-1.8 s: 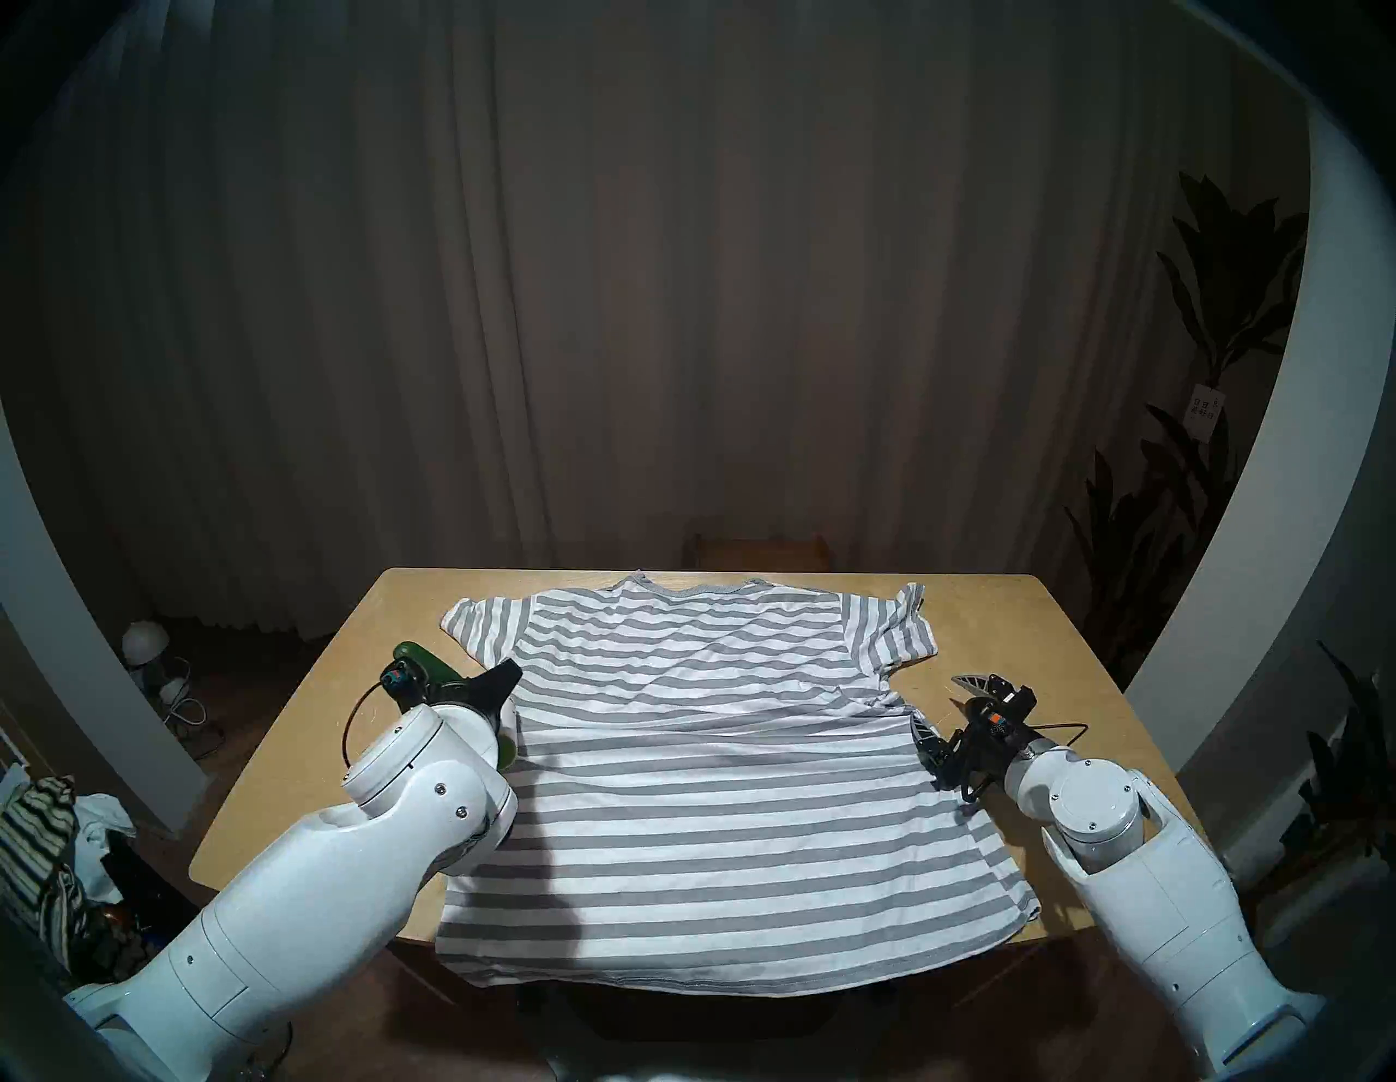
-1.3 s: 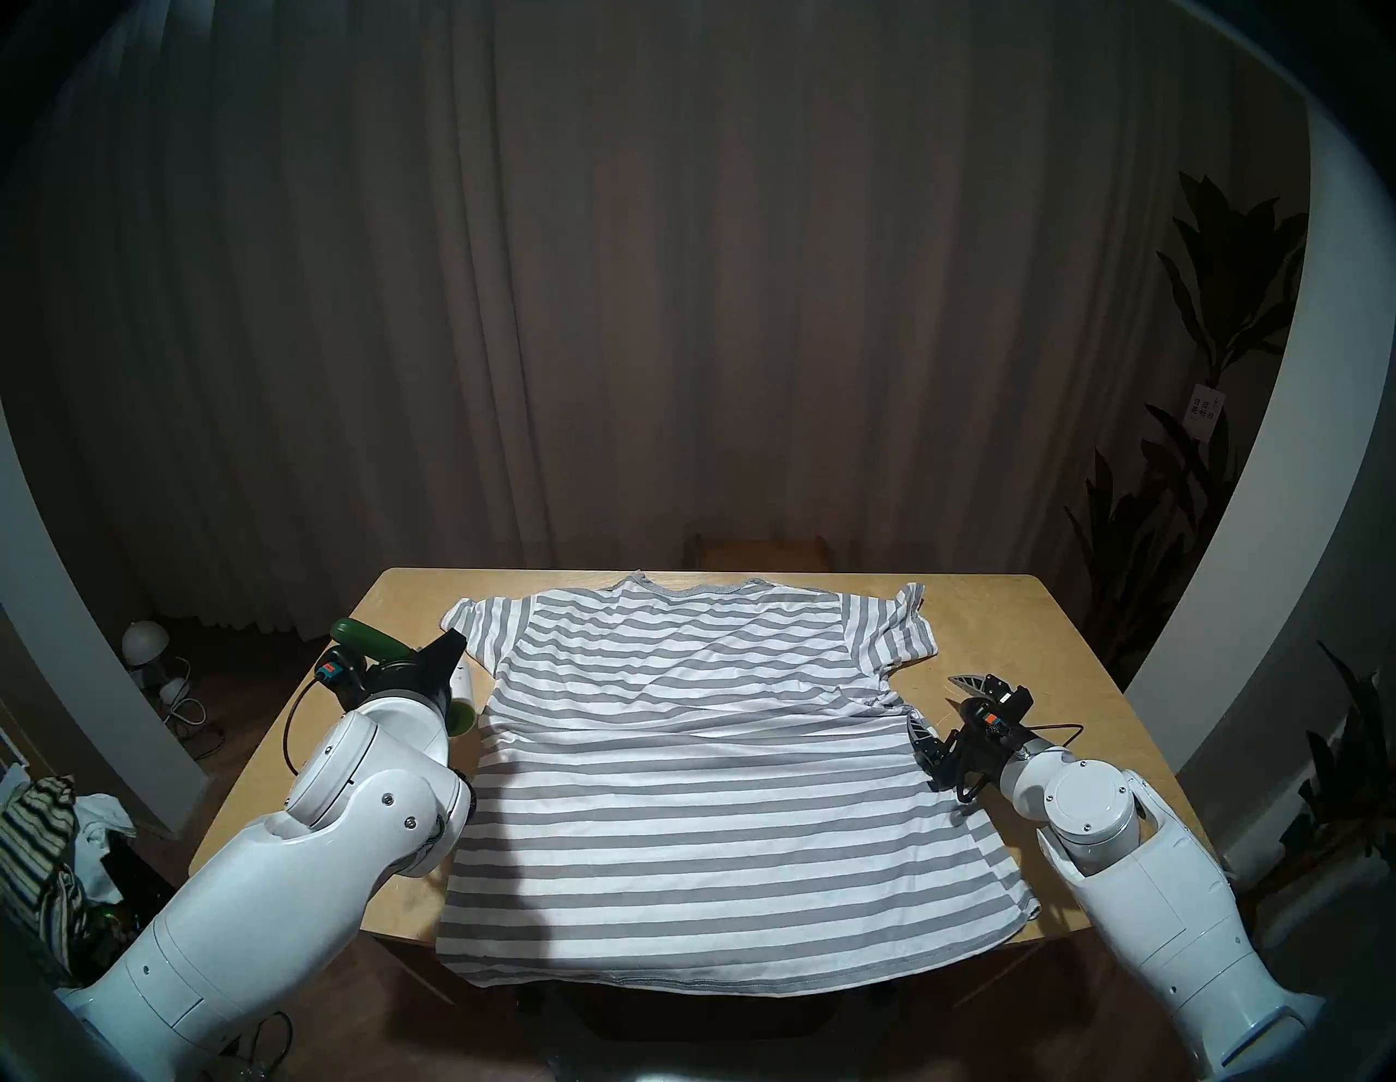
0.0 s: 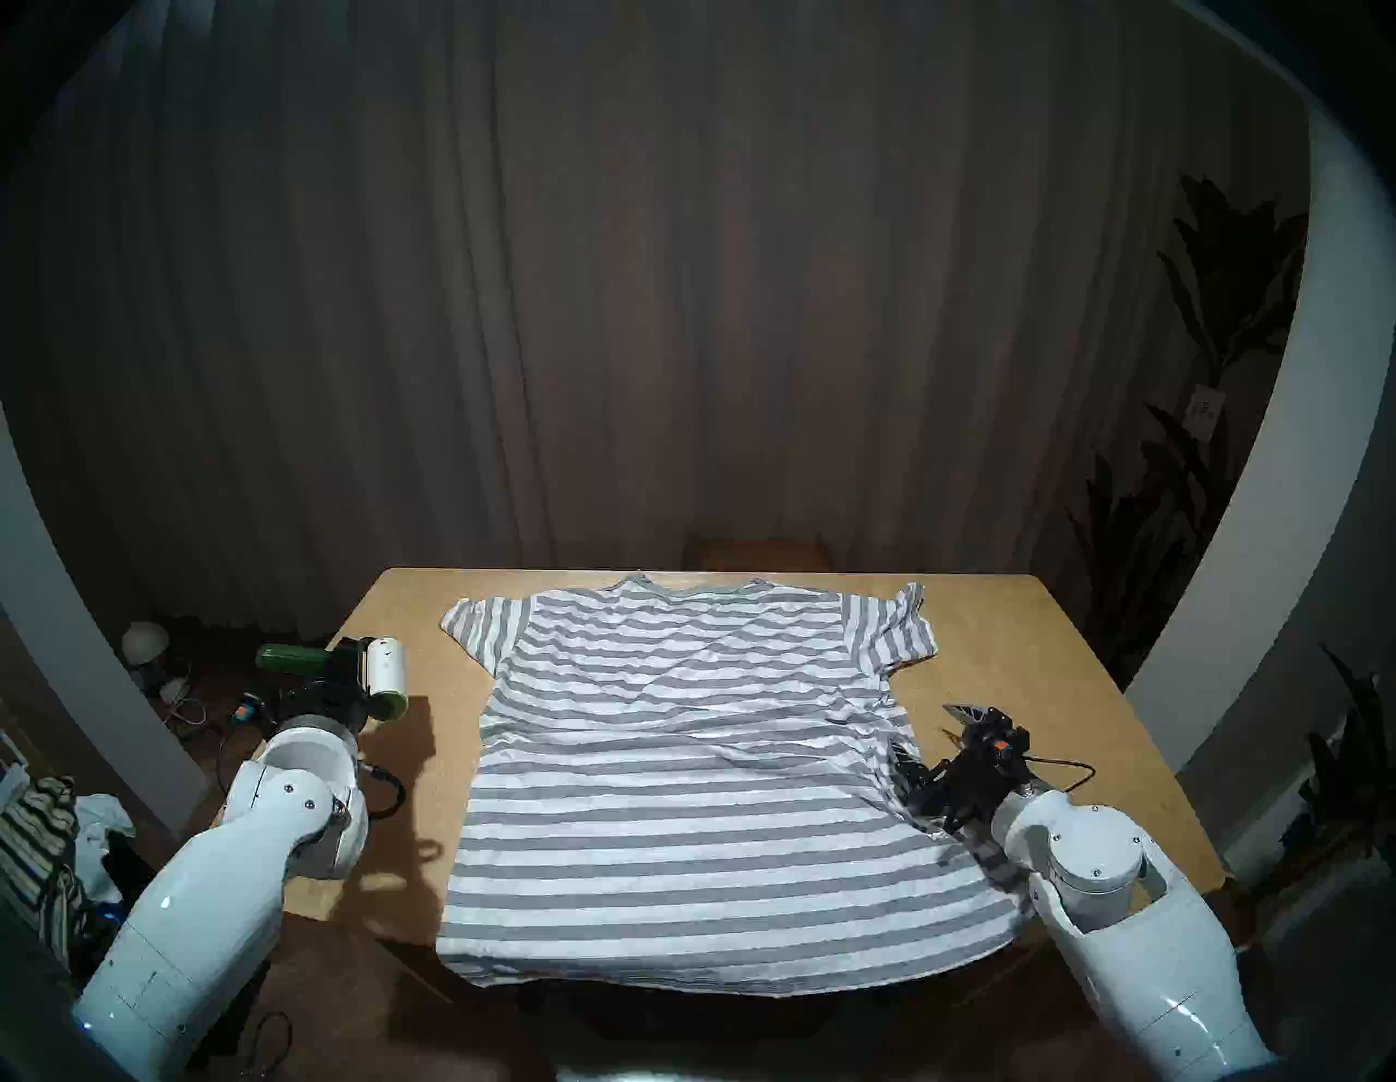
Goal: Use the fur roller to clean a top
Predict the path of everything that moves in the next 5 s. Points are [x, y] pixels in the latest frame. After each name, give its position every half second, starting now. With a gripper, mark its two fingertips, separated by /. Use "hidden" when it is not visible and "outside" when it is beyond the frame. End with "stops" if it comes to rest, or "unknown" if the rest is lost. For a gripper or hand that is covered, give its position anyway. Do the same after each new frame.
green and white lint roller: [356, 672] [360, 680] [364, 678] [369, 672] [373, 674] [390, 687] [404, 674] [405, 678] [405, 685] [404, 694] [404, 702]
robot's left gripper: [348, 657]/[349, 654] [353, 665]/[353, 661] [360, 666]/[360, 662] [364, 658]/[363, 655] [368, 661]/[366, 658] [396, 672]/[394, 669] [405, 657]/[403, 654] [407, 663]/[405, 660] [408, 661]/[407, 658] [405, 667]/[405, 664] [398, 690]/[398, 686]
robot's right gripper: [939, 707]/[888, 736] [956, 672]/[899, 693] [984, 651]/[924, 665] [979, 644]/[918, 654] [982, 643]/[919, 652] [986, 637]/[920, 643] [996, 634]/[929, 637] [1004, 632]/[937, 634] [1011, 639]/[944, 642] [1020, 644]/[952, 646] [1024, 649]/[956, 648]

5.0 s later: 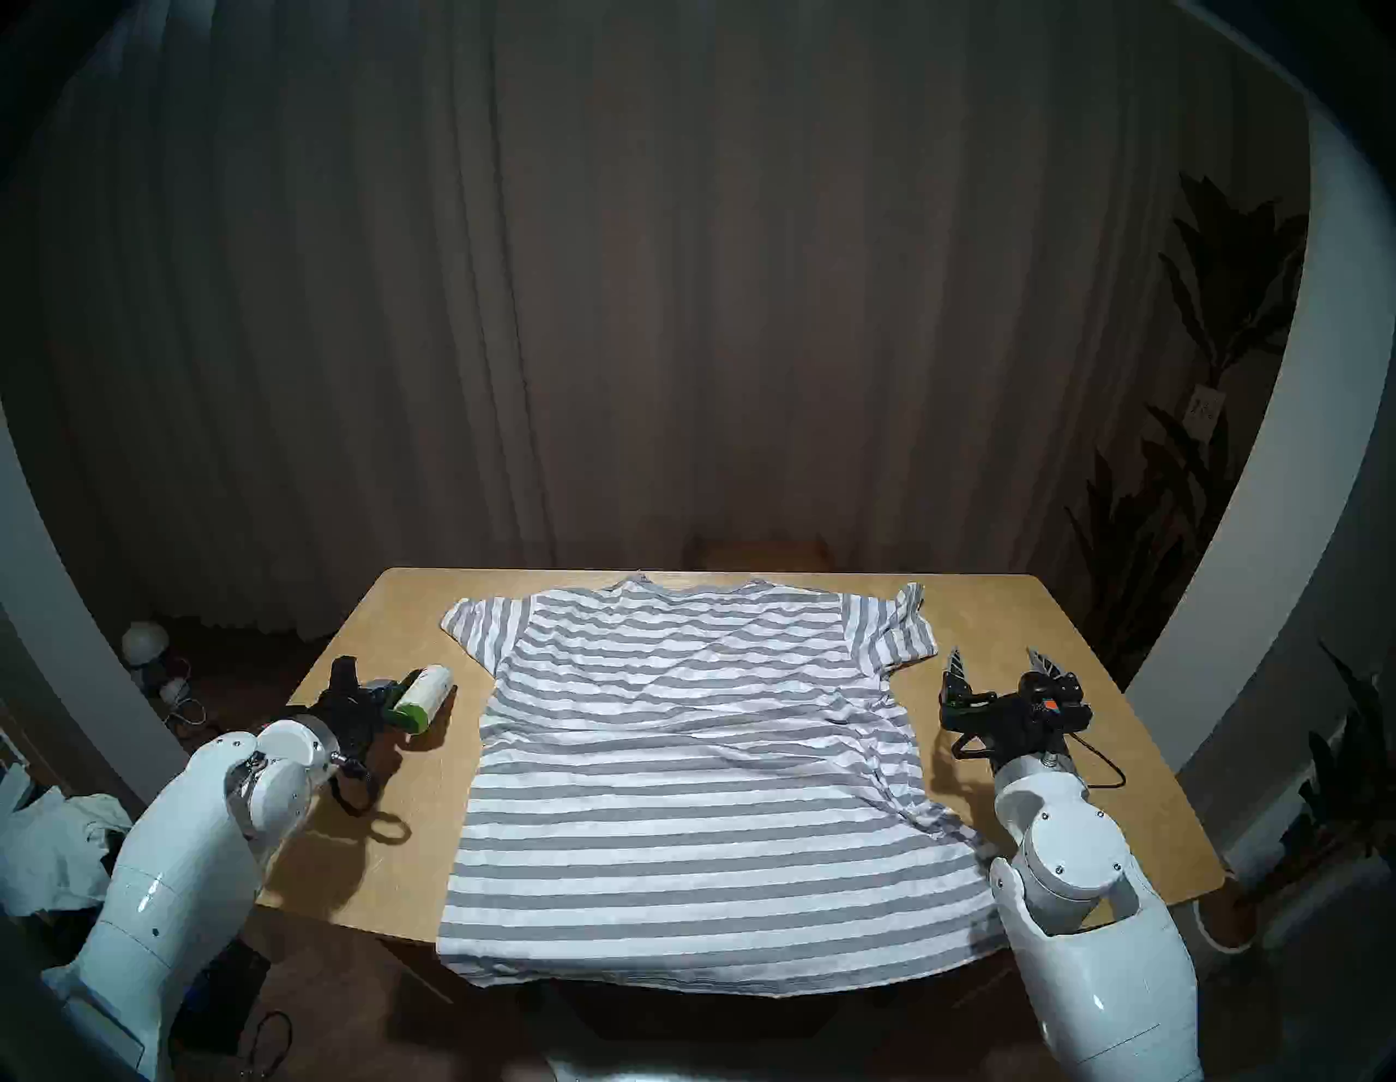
robot's left gripper: [398, 690]/[398, 686] [395, 712]/[397, 670] [380, 733]/[384, 678] [329, 720]/[344, 663] [304, 659]/[348, 621] [324, 629]/[382, 613] [321, 602]/[385, 602] [330, 585]/[394, 598] [347, 577]/[411, 595] [346, 565]/[409, 581] [356, 544]/[421, 558]
robot's right gripper: [1024, 649]/[956, 648] [1028, 658]/[960, 656] [1024, 652]/[957, 651] [1014, 648]/[948, 649] [990, 626]/[924, 630] [950, 604]/[886, 615] [932, 598]/[870, 608] [921, 594]/[862, 601] [897, 585]/[841, 592] [903, 571]/[848, 575] [906, 566]/[850, 568]

